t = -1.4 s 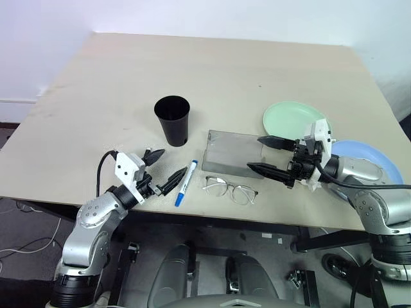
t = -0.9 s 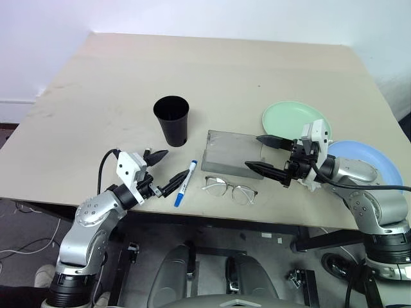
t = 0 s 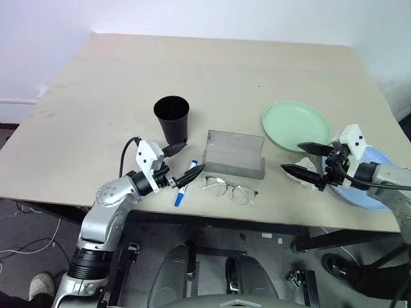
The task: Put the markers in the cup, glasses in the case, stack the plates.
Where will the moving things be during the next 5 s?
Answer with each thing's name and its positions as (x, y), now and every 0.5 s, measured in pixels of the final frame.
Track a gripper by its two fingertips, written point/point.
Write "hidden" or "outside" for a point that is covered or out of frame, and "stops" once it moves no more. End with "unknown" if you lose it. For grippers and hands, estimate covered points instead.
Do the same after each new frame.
blue plate: (362, 175) (362, 175) (362, 175) (361, 169) (356, 144) (325, 102) (299, 107) (293, 118) (291, 121) stops
right gripper: (297, 145)/(281, 166) (313, 160)/(298, 177) (330, 175)/(316, 189) (338, 180)/(329, 188) (340, 156)/(336, 161) (312, 120)/(310, 123) (283, 124)/(281, 127) (280, 132)/(276, 136) (280, 134)/(275, 141) (291, 140)/(282, 151) (305, 146)/(292, 163)

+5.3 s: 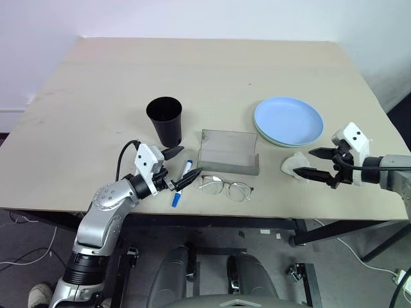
crumpled white tissue: (297, 168) (297, 136) (297, 105) (280, 119) (272, 122) hidden (272, 121) stops
eyeglasses: (226, 188) (226, 188) (226, 188) (226, 188) (225, 188) (225, 188) (225, 188) (225, 188) (225, 188) (225, 186) (224, 170)
right gripper: (308, 152)/(293, 170) (302, 128)/(293, 138) (295, 103)/(293, 106) (279, 119)/(274, 123) (267, 95)/(252, 113) (232, 136)/(231, 155) (221, 170)/(222, 190) (225, 179)/(224, 198) (225, 183)/(224, 195) (224, 183)/(223, 187) (222, 165)/(222, 169)

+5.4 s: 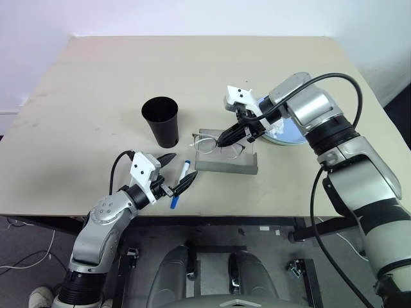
eyeglasses: (218, 146) (222, 152) (226, 158) (229, 162) (229, 164) (229, 164) (228, 164) (226, 164) (226, 164) hidden hidden
grey glasses case: (227, 152) (227, 152) (226, 153) (226, 154) (227, 157) (227, 157) (226, 157) (224, 157) (223, 161) (221, 166) (222, 166)
left gripper: (177, 153)/(198, 171) (175, 153)/(197, 170) (175, 151)/(197, 169) (174, 151)/(196, 168) (174, 152)/(196, 170) (174, 153)/(196, 171) (169, 156)/(191, 173) (159, 162)/(180, 178) (150, 159)/(172, 175) (142, 155)/(165, 171) (110, 164)/(137, 173)
right gripper: (217, 142)/(217, 146) (220, 148)/(220, 152) (223, 154)/(223, 157) (225, 157)/(226, 163) (224, 150)/(227, 165) (222, 130)/(224, 140) (224, 114)/(223, 117) (225, 131)/(225, 133) (223, 144)/(223, 146) (220, 160)/(220, 163) (210, 156)/(209, 159)

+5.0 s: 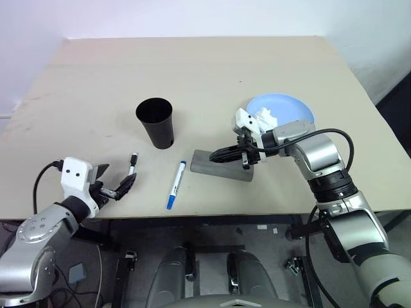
white marker with black cap: (130, 173) (130, 173) (129, 173) (128, 172) (122, 173) (99, 144) (114, 85) (132, 71) (152, 58) (155, 66) (157, 89)
left gripper: (110, 164)/(137, 173) (117, 159)/(143, 164) (116, 169)/(141, 175) (125, 171)/(132, 173) (119, 171)/(125, 173) (96, 144)/(103, 145) (112, 85)/(118, 86) (131, 72)/(137, 73) (150, 59)/(157, 61) (153, 67)/(159, 68) (142, 74)/(156, 81)
right gripper: (210, 156)/(209, 159) (205, 151)/(205, 154) (206, 148)/(206, 151) (207, 147)/(207, 150) (207, 146)/(206, 148) (212, 142)/(211, 145) (225, 106)/(224, 109) (225, 120)/(224, 123) (222, 123)/(222, 125) stops

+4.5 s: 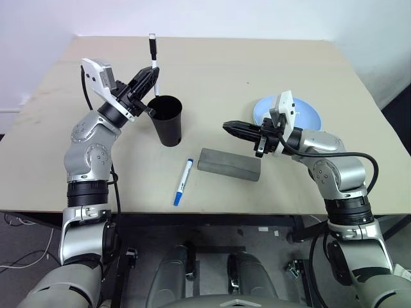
blue plate: (287, 119) (287, 119) (287, 119) (286, 118) (283, 117) (279, 115) stops
crumpled white tissue: (272, 122) (271, 122) (271, 121) (270, 121) (267, 120) (265, 119) stops
grey glasses case: (229, 165) (228, 165) (228, 165) (228, 165) (226, 163) (224, 162) stops
white marker with black cap: (155, 66) (157, 89) (160, 111) (161, 124) (159, 124) (156, 124) (155, 124) (153, 123) hidden hidden hidden
white marker with blue cap: (184, 182) (183, 183) (182, 183) (181, 183) (180, 183) (179, 182) (178, 181) (175, 180) (174, 171) (178, 159) (179, 127)
left gripper: (153, 67)/(159, 68) (142, 74)/(156, 81) (131, 82)/(152, 93) (125, 99)/(152, 113) (139, 127)/(164, 140) (153, 155)/(175, 168) (163, 172)/(182, 181) (166, 175)/(180, 179) (173, 165)/(180, 168) (178, 153)/(184, 157) (180, 119)/(185, 123)
right gripper: (223, 124)/(223, 126) (223, 125)/(222, 128) (222, 126)/(221, 129) (222, 128)/(221, 130) (222, 131)/(221, 134) (221, 135)/(220, 138) (222, 137)/(222, 140) (226, 138)/(225, 141) (226, 137)/(225, 140) (226, 136)/(225, 139) (225, 133)/(224, 136)

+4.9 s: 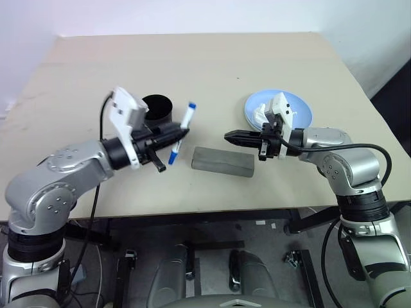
blue plate: (279, 113) (278, 112) (277, 112) (276, 112) (276, 112) (275, 112) (275, 111) (272, 110) (265, 108) (264, 107) (258, 105)
grey glasses case: (223, 162) (223, 161) (223, 161) (222, 160) (222, 160) (221, 160) (221, 160) (218, 159) (213, 158) (212, 156) (207, 155)
white marker with black cap: hidden hidden (154, 123) (154, 122) (153, 122) (153, 122) hidden (149, 122) (143, 123) (142, 122) (137, 123)
white marker with blue cap: (182, 133) (163, 99) (144, 64) (164, 75) (199, 102) (234, 130) (233, 130) (231, 133) (226, 133) (226, 133) (222, 115)
left gripper: (184, 126)/(189, 130) (163, 91)/(169, 94) (142, 55)/(149, 58) (139, 53)/(149, 59) (135, 59)/(152, 69) (130, 65)/(155, 79) (139, 89)/(159, 109) (156, 115)/(174, 137) (163, 124)/(182, 145) (162, 124)/(182, 145) (163, 116)/(184, 134)
right gripper: (225, 134)/(224, 137) (226, 130)/(225, 133) (227, 126)/(226, 129) (228, 125)/(227, 128) (229, 126)/(228, 129) (230, 127)/(229, 130) (228, 120)/(226, 124) (226, 115)/(221, 126) (225, 121)/(220, 129) (225, 127)/(222, 133) (222, 114)/(220, 117)

